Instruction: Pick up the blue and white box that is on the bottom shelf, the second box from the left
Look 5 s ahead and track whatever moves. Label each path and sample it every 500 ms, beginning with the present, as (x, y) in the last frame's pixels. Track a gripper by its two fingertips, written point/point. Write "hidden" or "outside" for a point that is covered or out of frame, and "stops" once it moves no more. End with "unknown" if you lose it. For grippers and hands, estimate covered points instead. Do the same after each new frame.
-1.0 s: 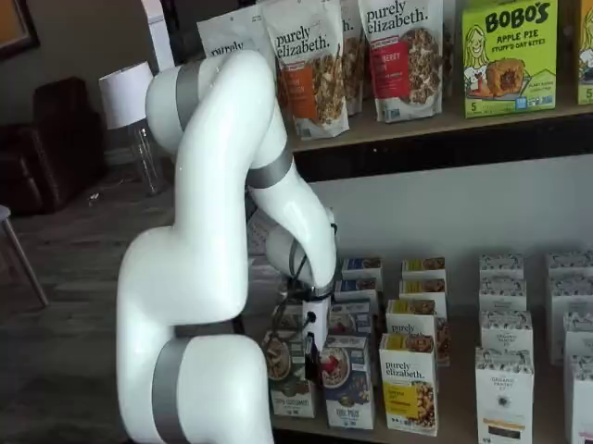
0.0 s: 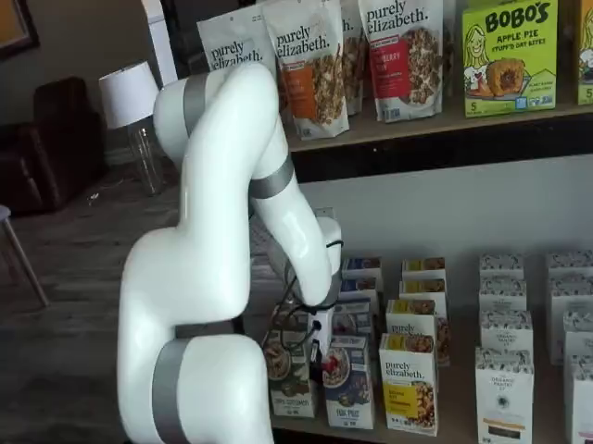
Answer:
gripper: (316, 378)/(324, 345) (321, 368)/(329, 335) (330, 360)/(336, 328) (336, 356)/(342, 326) (339, 362)/(345, 333) (339, 366)/(344, 339) (340, 368)/(346, 340) (341, 367)/(345, 346) (341, 367)/(345, 346) (341, 365)/(344, 350) (341, 367)/(344, 352)

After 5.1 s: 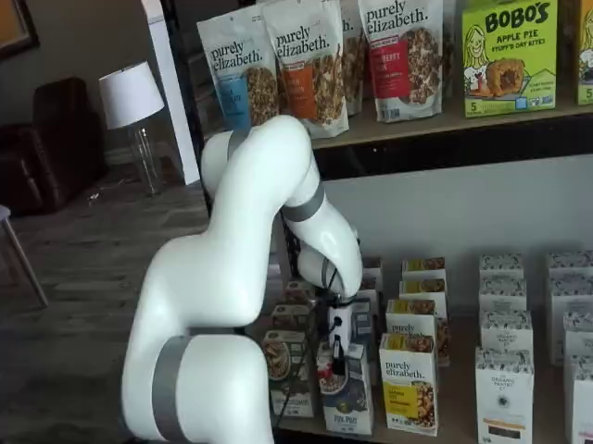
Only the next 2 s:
blue and white box: (346, 388) (339, 394) (329, 401) (317, 402) (309, 395)
gripper: (339, 367)/(342, 353) (332, 373)/(336, 358) (322, 379)/(326, 363) (308, 379)/(313, 363) (299, 369)/(304, 352)

